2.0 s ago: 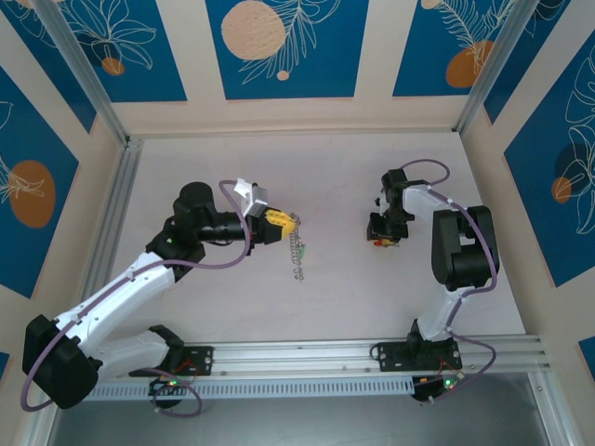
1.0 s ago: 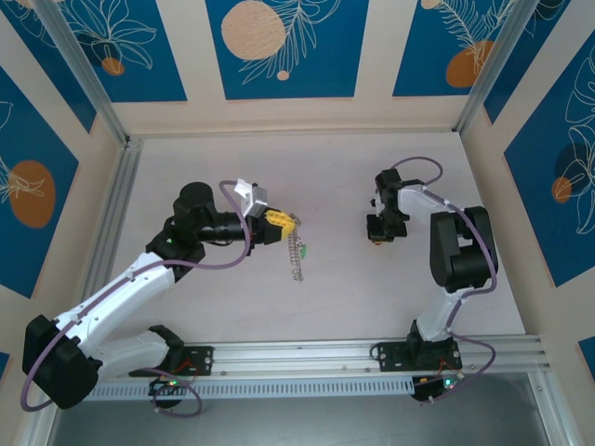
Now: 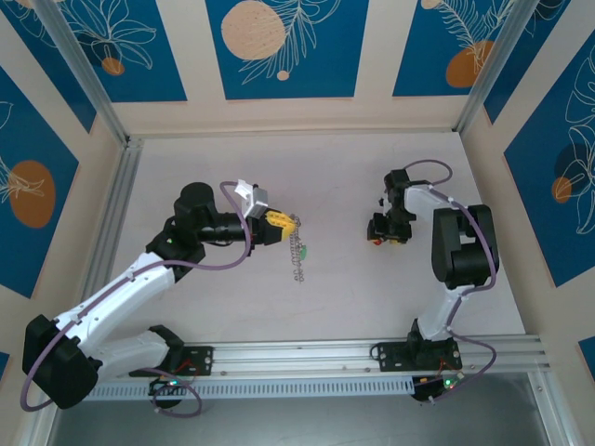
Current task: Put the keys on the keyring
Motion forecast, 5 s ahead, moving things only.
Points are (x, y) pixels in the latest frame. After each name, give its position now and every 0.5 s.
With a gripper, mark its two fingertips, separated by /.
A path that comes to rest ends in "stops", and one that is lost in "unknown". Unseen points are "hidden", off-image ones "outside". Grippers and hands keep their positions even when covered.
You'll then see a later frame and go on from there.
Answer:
key with red tag: (378, 242) (370, 239) (369, 242) (369, 244) (369, 244) (369, 244) (369, 245) (370, 246) (368, 244) (357, 235) (340, 233)
robot's right gripper: (373, 240)/(389, 241) (371, 236)/(374, 236) (372, 237)/(373, 237) (372, 241)/(374, 241) (372, 240)/(376, 240) (371, 240)/(377, 240) (370, 242)/(377, 241) (370, 245)/(375, 244) (373, 244)/(374, 244) (365, 233)/(365, 233) (340, 227)/(340, 227)

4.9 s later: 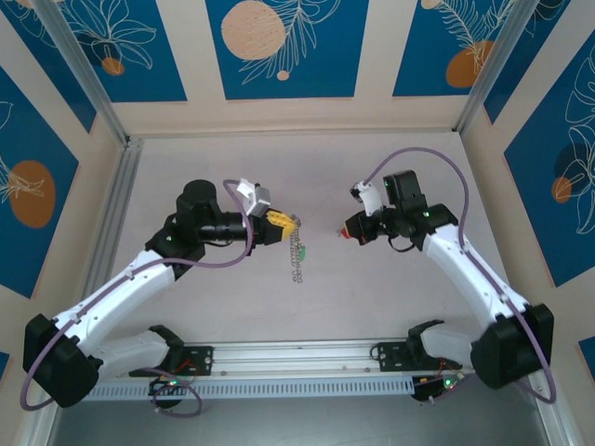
large metal keyring with small rings: (296, 248) (292, 242) (285, 257) stops
key with red tag: (344, 232) (323, 237) (309, 232) (299, 243) (293, 240) (291, 236) (293, 237) stops
key with green tag: (302, 252) (299, 246) (291, 262) stops
robot's left gripper: (294, 226)/(294, 226) (290, 221)/(290, 221) (283, 237)/(283, 237) stops
robot's right gripper: (346, 226)/(346, 226) (325, 228)/(325, 228) (312, 219)/(312, 219) (300, 241)/(300, 241) (294, 236)/(294, 236) stops

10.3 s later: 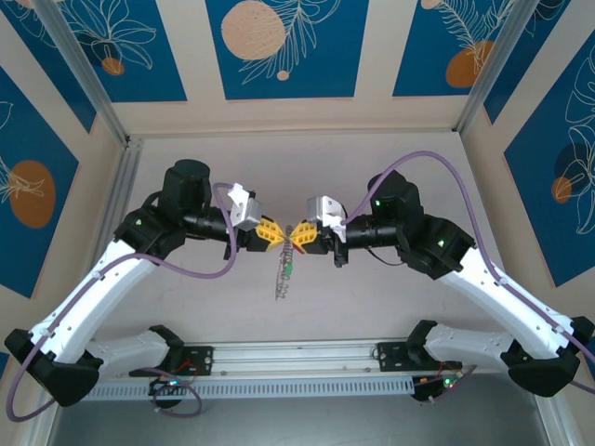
large metal keyring with small rings: (284, 262) (288, 262) (284, 263) (278, 264) (280, 262) (276, 259) (276, 255) (286, 248) (291, 247) (293, 248) (296, 249)
key with red tag: (295, 244) (294, 247) (291, 249) (287, 249) (286, 250) (287, 249) (287, 241) (290, 231) (297, 232) stops
key with green tag: (288, 269) (291, 269) (288, 269) (283, 269) (284, 267) (283, 265) (282, 257) (293, 245) (303, 247) (301, 249) (301, 252)
robot's left gripper: (284, 239)/(284, 239) (285, 240)/(285, 240) (287, 234)/(287, 234) (278, 239)/(278, 239) (278, 237)/(278, 237) (278, 237)/(278, 237) (278, 236)/(278, 236) (277, 211)/(280, 228) (283, 212)/(286, 226) (291, 223)/(291, 223) (292, 225)/(292, 225)
robot's right gripper: (291, 240)/(291, 239) (293, 243)/(293, 242) (297, 250)/(298, 240) (297, 242)/(299, 229) (283, 243)/(284, 229) (281, 243)/(282, 234) (283, 236)/(283, 235) (289, 218)/(289, 217) (295, 224)/(295, 224) (297, 224)/(297, 223) (297, 230)/(298, 226)

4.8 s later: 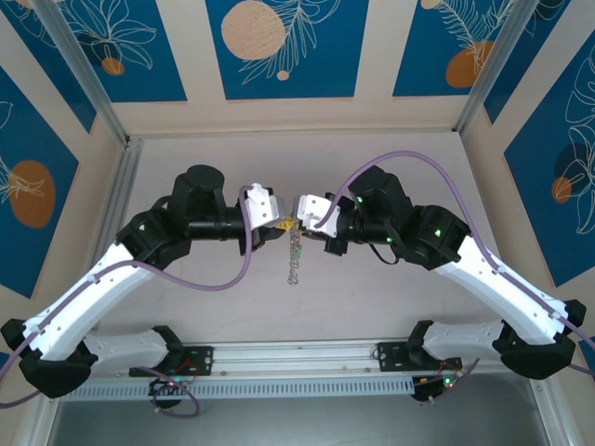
robot's left gripper: (292, 223)/(292, 223) (295, 223)/(295, 223) (295, 224)/(295, 224) (298, 220)/(298, 220) (302, 215)/(302, 215) (293, 198)/(296, 217) (301, 216)/(303, 233) (301, 221)/(301, 224) (304, 222)/(304, 222) (307, 218)/(307, 218) (308, 215)/(308, 215)
robot's right gripper: (298, 225)/(298, 225) (300, 230)/(301, 224) (302, 230)/(303, 225) (304, 230)/(304, 223) (306, 224)/(306, 222) (306, 221)/(306, 219) (305, 225)/(305, 224) (304, 228)/(304, 226) (307, 235)/(309, 220) (310, 228)/(311, 222) (307, 228)/(307, 225)

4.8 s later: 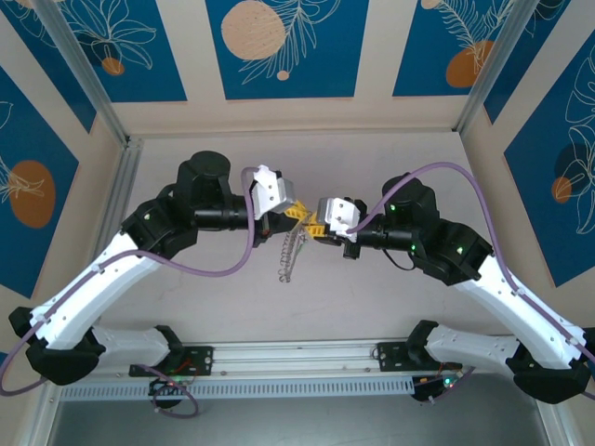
large metal keyring with small rings: (294, 246) (305, 243) (293, 251) (298, 249) (311, 253) (308, 253) (308, 246) (307, 241) (297, 245) (294, 242) (299, 243)
key with green tag: (301, 241) (309, 251) (309, 253) (297, 257) (313, 256) (311, 257) (312, 251) (311, 245) (302, 247) (298, 249) (308, 247)
robot's left gripper: (307, 215)/(307, 215) (306, 213)/(306, 213) (301, 219)/(301, 219) (303, 222)/(303, 222) (305, 222)/(305, 222) (306, 221)/(306, 221) (306, 220)/(306, 220) (296, 200)/(298, 214) (297, 211)/(299, 221) (296, 216)/(297, 221) (299, 221)/(299, 221)
robot's right gripper: (307, 227)/(308, 223) (308, 235)/(309, 224) (320, 227)/(322, 215) (313, 236)/(314, 224) (312, 231)/(312, 225) (311, 227)/(313, 216) (311, 222)/(311, 221) (309, 214)/(309, 213) (302, 217)/(302, 217) (302, 221)/(302, 220) (303, 229)/(304, 217)

